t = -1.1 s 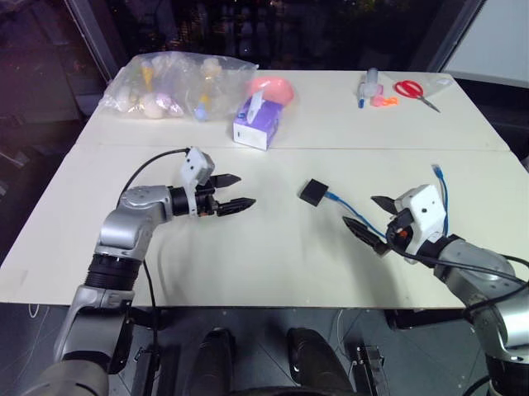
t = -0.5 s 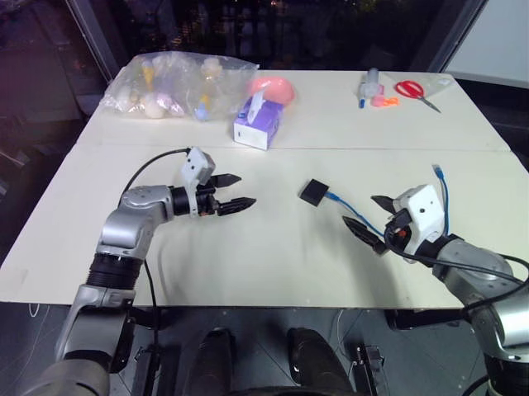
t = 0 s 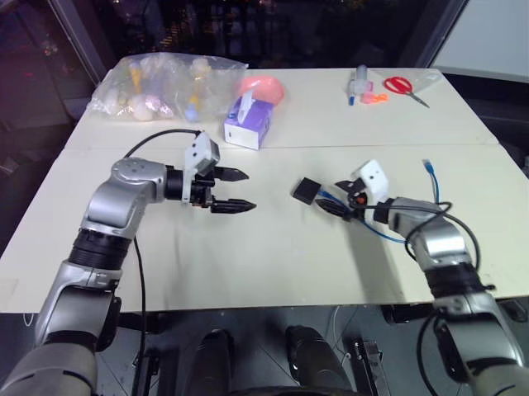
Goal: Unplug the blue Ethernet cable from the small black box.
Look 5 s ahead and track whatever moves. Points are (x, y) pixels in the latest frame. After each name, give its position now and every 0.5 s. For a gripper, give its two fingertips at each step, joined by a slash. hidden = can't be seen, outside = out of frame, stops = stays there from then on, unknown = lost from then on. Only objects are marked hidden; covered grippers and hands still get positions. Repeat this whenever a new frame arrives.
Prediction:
small black box: (307, 191) (305, 182) (304, 164) (298, 149) (291, 143) (289, 141) (293, 143) (296, 145) (288, 141) (278, 140) (286, 155)
blue Ethernet cable: (393, 211) (391, 208) (389, 198) (385, 186) (379, 177) (372, 174) (376, 172) (381, 169) (409, 174) (447, 187) (441, 198)
left gripper: (257, 205)/(250, 177) (262, 194)/(252, 172) (285, 167)/(276, 156) (299, 148)/(294, 146) (290, 141)/(287, 142) (288, 137)/(284, 140) (291, 138)/(288, 142) (295, 140)/(291, 143) (287, 137)/(284, 140) (279, 140)/(273, 140) (290, 158)/(277, 152)
right gripper: (315, 200)/(334, 183) (316, 185)/(320, 178) (317, 165)/(320, 158) (315, 156)/(322, 144) (320, 171)/(340, 148) (328, 127)/(331, 148) (323, 126)/(325, 143) (318, 126)/(320, 137) (345, 131)/(345, 140) (384, 145)/(383, 153) (372, 159)/(373, 170)

